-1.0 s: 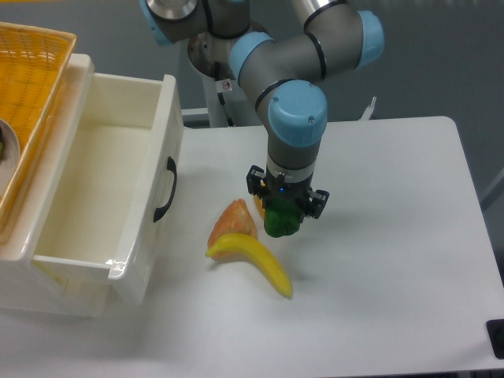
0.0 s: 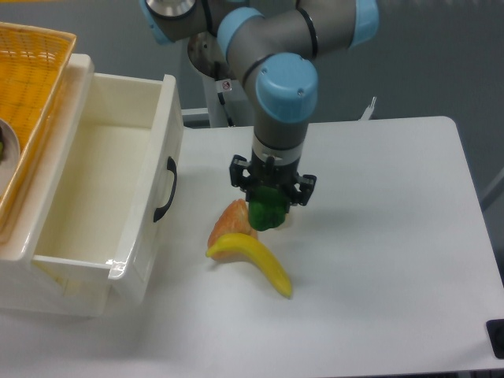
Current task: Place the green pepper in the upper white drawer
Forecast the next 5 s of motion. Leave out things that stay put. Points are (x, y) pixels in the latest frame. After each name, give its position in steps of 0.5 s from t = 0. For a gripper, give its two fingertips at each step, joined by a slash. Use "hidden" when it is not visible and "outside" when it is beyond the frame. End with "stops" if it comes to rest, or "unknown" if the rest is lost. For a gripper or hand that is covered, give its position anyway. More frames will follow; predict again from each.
green bell pepper: (267, 209) (243, 194) (220, 176) (195, 156) (171, 145) (147, 144) (134, 147) (126, 150) (119, 150) (116, 167) (115, 192)
gripper: (283, 208)/(251, 199) (258, 195)/(224, 186) (239, 178)/(203, 170) (213, 153)/(176, 144) (191, 144)/(153, 133) (162, 146)/(125, 133) (152, 151)/(115, 137) (145, 155)/(108, 140) (136, 154)/(99, 138) (137, 155)/(96, 138) (143, 155)/(92, 133)

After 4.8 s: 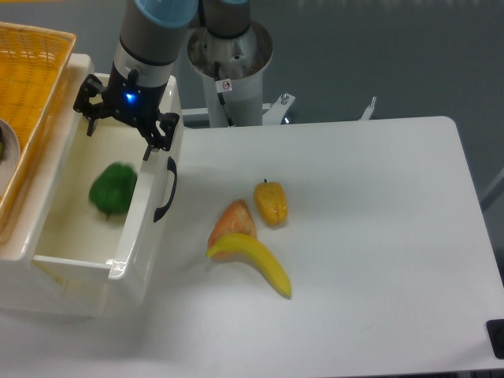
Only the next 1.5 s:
green bell pepper: (114, 189) (115, 195) (117, 202) (117, 206)
gripper: (143, 156)/(92, 133) (147, 156)/(96, 134) (194, 162)/(143, 142) (238, 170)/(194, 149)

